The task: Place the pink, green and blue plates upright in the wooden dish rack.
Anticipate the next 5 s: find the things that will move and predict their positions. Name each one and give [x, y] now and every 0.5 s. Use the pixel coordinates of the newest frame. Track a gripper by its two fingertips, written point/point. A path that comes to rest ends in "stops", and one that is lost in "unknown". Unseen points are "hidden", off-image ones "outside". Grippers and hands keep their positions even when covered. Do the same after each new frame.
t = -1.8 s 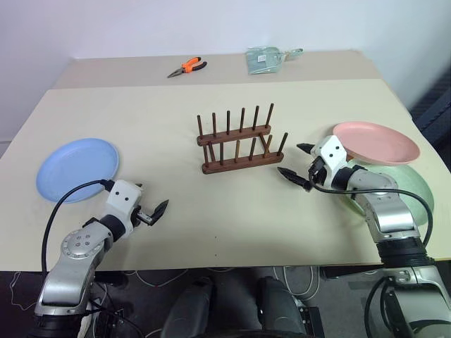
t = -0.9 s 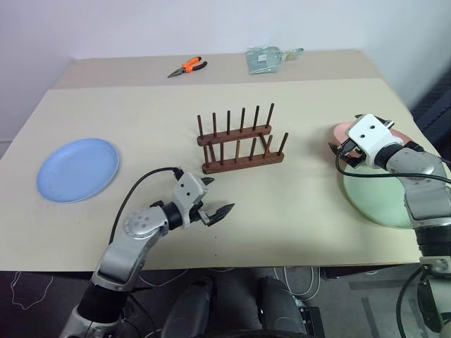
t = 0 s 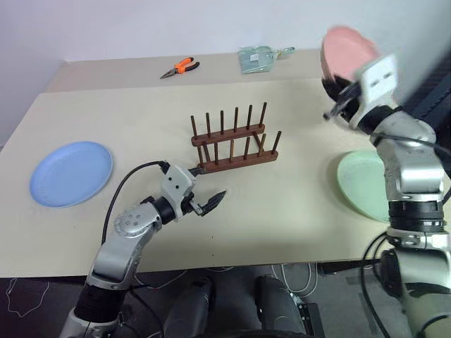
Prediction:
pink plate: [352, 62] [285, 83] [276, 96] [270, 110] [272, 113] [273, 113] [270, 113] [267, 113] [265, 113] stops
green plate: [381, 187] [379, 186] [379, 186] [380, 186] [385, 185] [385, 176] [321, 56] [228, 80] [231, 106] [231, 118] [230, 118]
left gripper: [206, 169]/[227, 190] [198, 169]/[221, 191] [199, 169]/[222, 192] [201, 171]/[225, 193] [213, 172]/[234, 196] [221, 173]/[241, 199] [210, 167]/[232, 191] [182, 163]/[206, 183] [175, 167]/[200, 185] [87, 161]/[116, 165] [42, 183]/[52, 179]
right gripper: [334, 75]/[323, 80] [293, 63]/[290, 65] [282, 72]/[278, 73] [280, 73]/[274, 74] [320, 134]/[314, 137] [350, 172]/[346, 177] [332, 34]/[327, 34] [230, 51]/[226, 52] [236, 67]/[221, 72] [220, 68]/[206, 105] [187, 101]/[180, 153]

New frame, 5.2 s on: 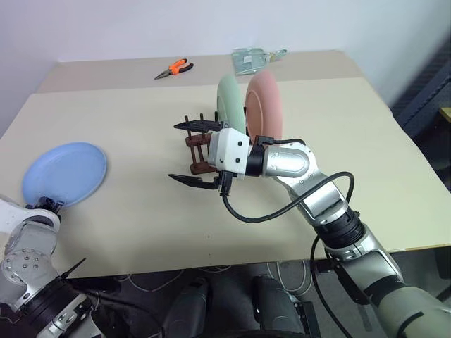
pink plate: [263, 113] [263, 113] [255, 113] [255, 113] [255, 113] [253, 112] [252, 112] [253, 112] [257, 112] stops
blue plate: [64, 175] [114, 107] [146, 70] [144, 73] [127, 46] [163, 84] [184, 111] [187, 122] [190, 122] stops
left gripper: [51, 201]/[46, 197] [72, 124]/[74, 121] [92, 81]/[96, 77] [63, 82]/[97, 63] [8, 140]/[56, 139] [83, 162]/[120, 166] [130, 175]/[160, 182] [141, 174]/[171, 183] [176, 169]/[201, 184] [187, 171]/[212, 187] [199, 172]/[223, 189]
right gripper: [173, 126]/[168, 175] [164, 117]/[162, 167] [143, 113]/[148, 142] [148, 125]/[151, 131] [137, 89]/[125, 98] [164, 93]/[157, 97] [181, 87]/[174, 92] [202, 66]/[182, 80] [250, 104]/[247, 107] [246, 123]/[245, 127] [243, 142]/[242, 146]

